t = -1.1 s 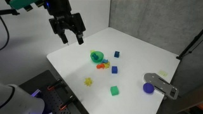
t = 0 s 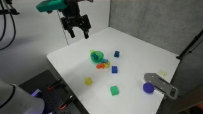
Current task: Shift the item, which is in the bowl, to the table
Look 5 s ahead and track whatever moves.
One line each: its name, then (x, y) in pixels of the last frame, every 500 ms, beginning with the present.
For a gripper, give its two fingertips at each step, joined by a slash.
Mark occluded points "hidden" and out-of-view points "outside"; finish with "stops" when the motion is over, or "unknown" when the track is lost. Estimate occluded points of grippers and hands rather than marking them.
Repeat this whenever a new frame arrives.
gripper: (86, 40)/(74, 39) (94, 37)/(83, 36) (97, 39)/(88, 38) (98, 44)/(90, 41) (98, 48)/(92, 44) (99, 48)/(92, 45) (100, 52)/(94, 48) (99, 56)/(94, 52) (99, 57)/(95, 52) (98, 58)/(96, 53) (97, 59)/(95, 54)

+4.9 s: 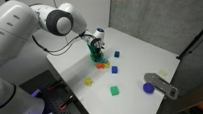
teal toy animal: (95, 57) (95, 57) (96, 56) (96, 53) (98, 51) (101, 52) (103, 59) (103, 67) (104, 72) (105, 74) (105, 74)
gripper: (98, 59)/(95, 53) (97, 60)/(95, 55) (98, 58)/(96, 54) (98, 54)/(97, 53) (99, 51)/(98, 50) (103, 51)/(102, 50) (106, 61)/(105, 59) (106, 68)/(103, 64) (107, 64)/(102, 57) (103, 59)/(96, 53) (96, 55)/(88, 49)

